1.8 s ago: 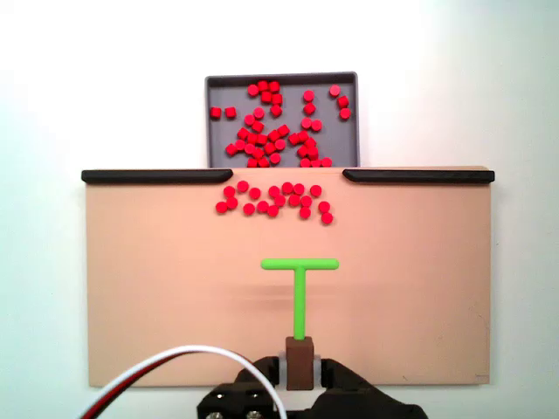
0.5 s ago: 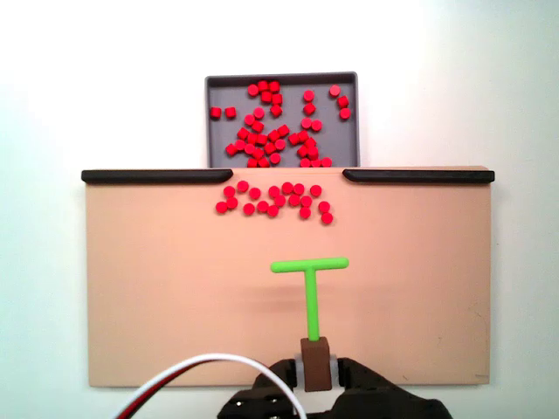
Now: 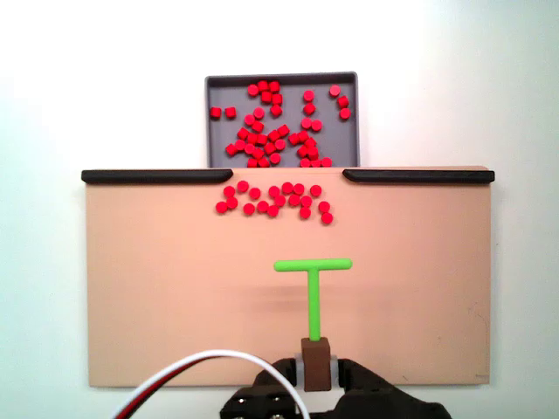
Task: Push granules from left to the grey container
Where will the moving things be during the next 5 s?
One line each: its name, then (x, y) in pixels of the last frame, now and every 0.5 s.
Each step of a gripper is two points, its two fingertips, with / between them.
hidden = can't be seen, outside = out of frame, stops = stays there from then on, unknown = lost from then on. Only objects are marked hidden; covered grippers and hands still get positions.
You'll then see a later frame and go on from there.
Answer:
green T-shaped pusher with brown handle: (314, 315) (316, 315) (295, 315) (275, 316) (257, 325) (231, 318) (202, 305) (187, 290) (176, 274) (164, 258) (165, 250)
black robot gripper: (295, 359)/(338, 360) (295, 358)/(338, 361) (268, 355)/(309, 364) (240, 352)/(278, 369) (210, 352)/(242, 379) (178, 335)/(202, 366) (145, 314)/(161, 348) (130, 293)/(143, 328) (121, 272)/(132, 308) (111, 251)/(120, 288) (113, 242)/(121, 278)

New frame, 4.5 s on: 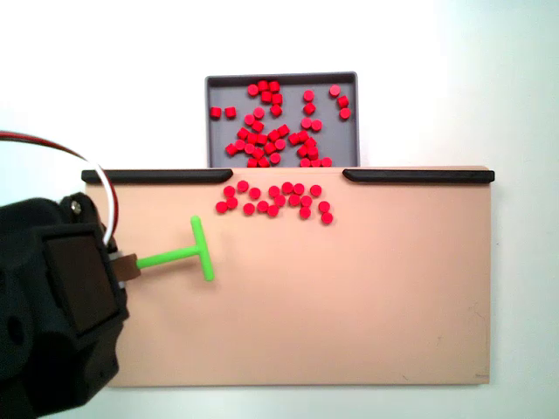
green T-shaped pusher with brown handle: (164, 258) (165, 250) (165, 242) (167, 235) (174, 231) (181, 228) (191, 225) (198, 223) (205, 220) (211, 217) (218, 213)
red granule: (221, 208) (221, 208) (221, 208) (221, 208) (223, 207) (224, 207) (233, 205) (239, 204) (246, 202) (251, 200) (258, 197)
red granule: (231, 203) (231, 203) (231, 203) (232, 203) (233, 202) (235, 202) (241, 198) (246, 196) (252, 193) (257, 190) (262, 187)
red granule: (229, 192) (229, 192) (229, 192) (229, 192) (229, 192) (229, 192) (231, 191) (236, 190) (242, 188) (247, 185) (253, 182)
red granule: (243, 187) (243, 187) (243, 187) (243, 187) (243, 187) (243, 187) (243, 187) (247, 184) (251, 180) (254, 177) (238, 153)
red granule: (255, 194) (255, 194) (255, 194) (255, 194) (255, 194) (255, 194) (255, 194) (258, 192) (262, 189) (266, 185) (270, 180)
red granule: (249, 209) (249, 209) (249, 209) (249, 209) (249, 209) (249, 209) (249, 209) (250, 209) (251, 211) (254, 211) (261, 209)
black robot gripper: (111, 251)/(120, 288) (113, 242)/(121, 278) (115, 233)/(122, 268) (118, 225)/(125, 259) (127, 222)/(134, 254) (136, 218)/(142, 250) (148, 216)/(155, 247) (157, 214)/(163, 245) (165, 212)/(172, 243) (171, 211)/(179, 242) (178, 209)/(187, 239)

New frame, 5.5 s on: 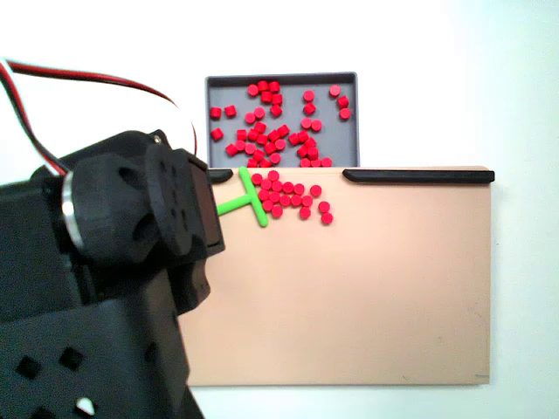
green T-shaped pusher with brown handle: (224, 208) (234, 204) (239, 201) (221, 202) (191, 244) (229, 340) (250, 345) (270, 350) (291, 354) (288, 354) (285, 354)
red granule: (264, 195) (272, 190) (277, 187) stops
red granule: (257, 179) (243, 137) (239, 129) stops
red granule: (273, 175) (268, 156) stops
red granule: (267, 206) (277, 201) (282, 198) stops
red granule: (274, 197) (282, 192) (288, 188) stops
black robot gripper: (184, 206)/(194, 236) (194, 203)/(204, 232) (199, 202)/(210, 230) (178, 203)/(191, 234) (136, 251)/(155, 285) (188, 372)/(227, 395) (214, 381)/(255, 399) (240, 390)/(284, 402) (266, 400)/(312, 405) stops

